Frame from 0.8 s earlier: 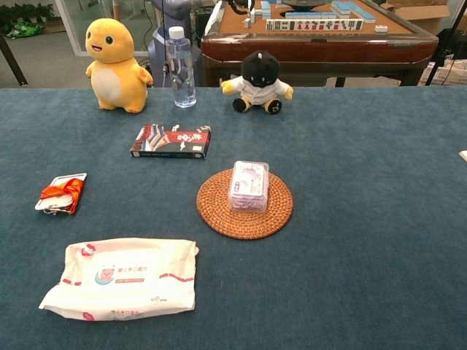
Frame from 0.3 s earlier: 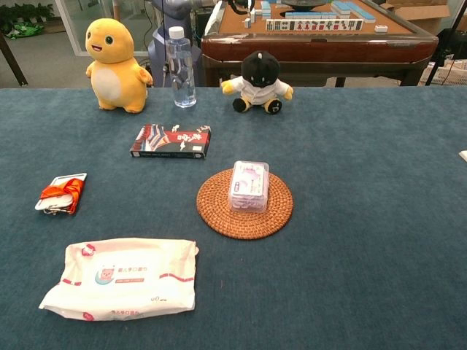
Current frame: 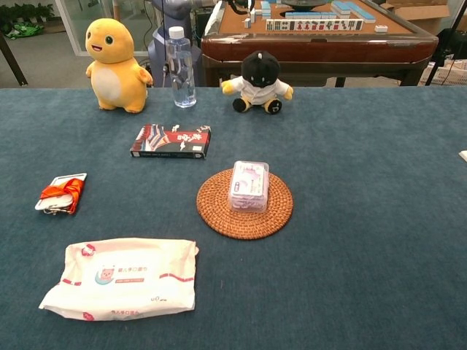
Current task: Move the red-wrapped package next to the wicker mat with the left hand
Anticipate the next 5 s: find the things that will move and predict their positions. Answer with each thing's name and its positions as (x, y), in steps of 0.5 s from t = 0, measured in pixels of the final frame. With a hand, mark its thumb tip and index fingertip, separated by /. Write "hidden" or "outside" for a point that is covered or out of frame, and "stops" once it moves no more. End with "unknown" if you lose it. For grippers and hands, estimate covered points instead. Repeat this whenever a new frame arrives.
white badge holder wrapped in red lanyard: (62, 193) (62, 193) (62, 193) (62, 193) (62, 193) (62, 193) (70, 193) (92, 191) (105, 190) stops
left robot hand: outside (15, 170)/(1, 122) (30, 178)/(23, 134) (37, 184)/(34, 144) (33, 188)/(32, 149) (36, 189)/(37, 152) (49, 191)/(51, 154) (70, 191)/(73, 154) (94, 191)/(97, 153) (91, 180)/(93, 141) (88, 172)/(88, 135)

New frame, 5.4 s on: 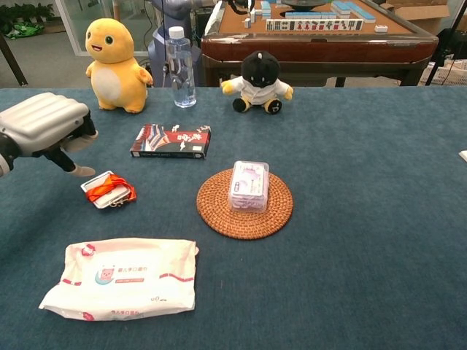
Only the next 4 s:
white badge holder wrapped in red lanyard: (108, 190) (108, 190) (117, 193) (136, 199) (149, 202) stops
left robot hand: (93, 172)/(96, 136) (99, 178)/(103, 144) (109, 184)/(115, 150) (130, 189)/(136, 155) (144, 186)/(149, 152) (107, 172)/(103, 143) outside outside outside

